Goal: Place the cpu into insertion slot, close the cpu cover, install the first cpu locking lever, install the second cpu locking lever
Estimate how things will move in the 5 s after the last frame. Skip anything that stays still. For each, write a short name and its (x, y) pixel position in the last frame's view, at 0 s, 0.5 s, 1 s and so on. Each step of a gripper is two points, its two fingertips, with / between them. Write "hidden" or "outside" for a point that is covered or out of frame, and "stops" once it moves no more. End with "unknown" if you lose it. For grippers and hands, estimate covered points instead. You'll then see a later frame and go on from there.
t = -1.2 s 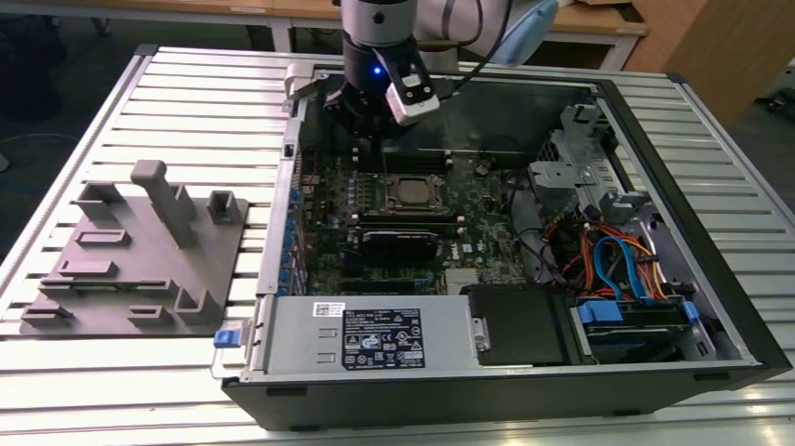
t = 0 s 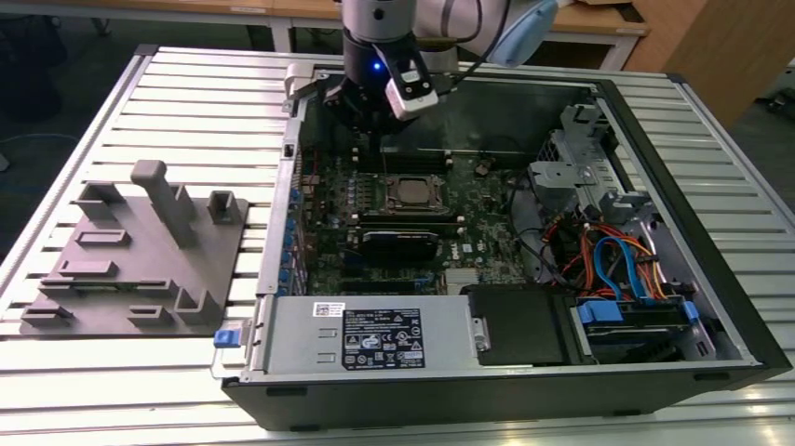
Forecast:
metal cpu locking lever: (384, 162) (384, 162) (384, 162) (384, 162) (384, 161) (385, 161) (386, 160) (387, 160) (388, 160) (401, 164) (409, 166)

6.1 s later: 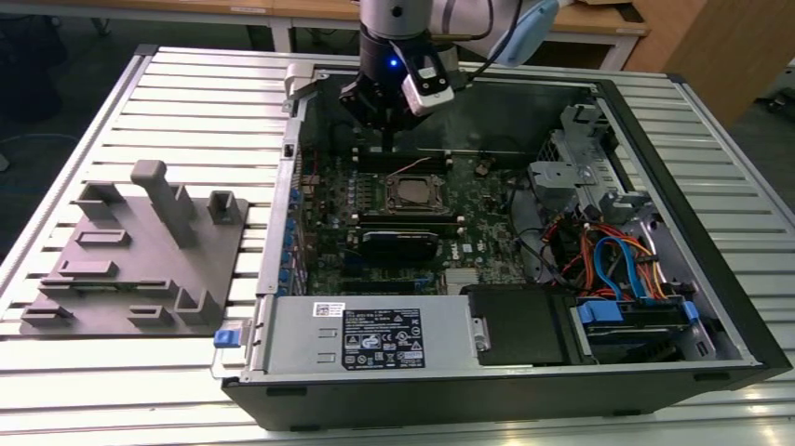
gripper: (386, 157)/(386, 157) (386, 154)/(386, 154) (387, 156)/(387, 156) (388, 158)/(388, 158) (391, 160)/(391, 160) (392, 160)/(392, 160) (392, 161)/(392, 161) (393, 161)/(393, 161) (395, 163)/(395, 163) (399, 165)/(398, 165) (402, 166)/(402, 166)

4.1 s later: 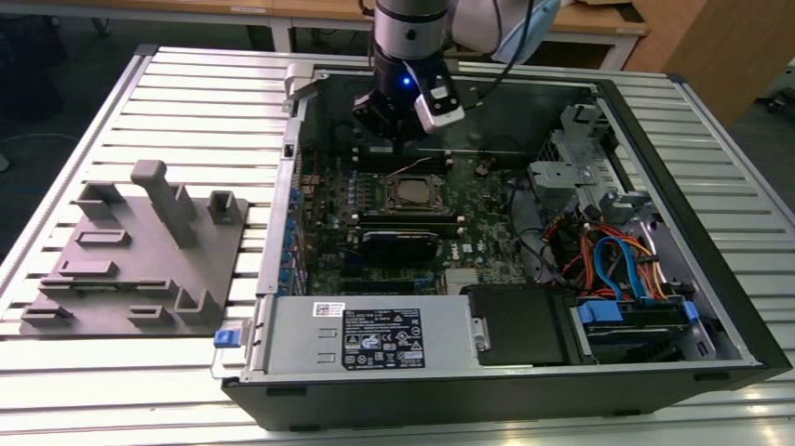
gripper: (396, 163)/(396, 163) (399, 165)/(399, 165) (403, 166)/(403, 166) (404, 167)/(404, 167) (406, 167)/(406, 167) (408, 168)/(408, 168) (410, 167)/(410, 167) (414, 168)/(413, 168) stops

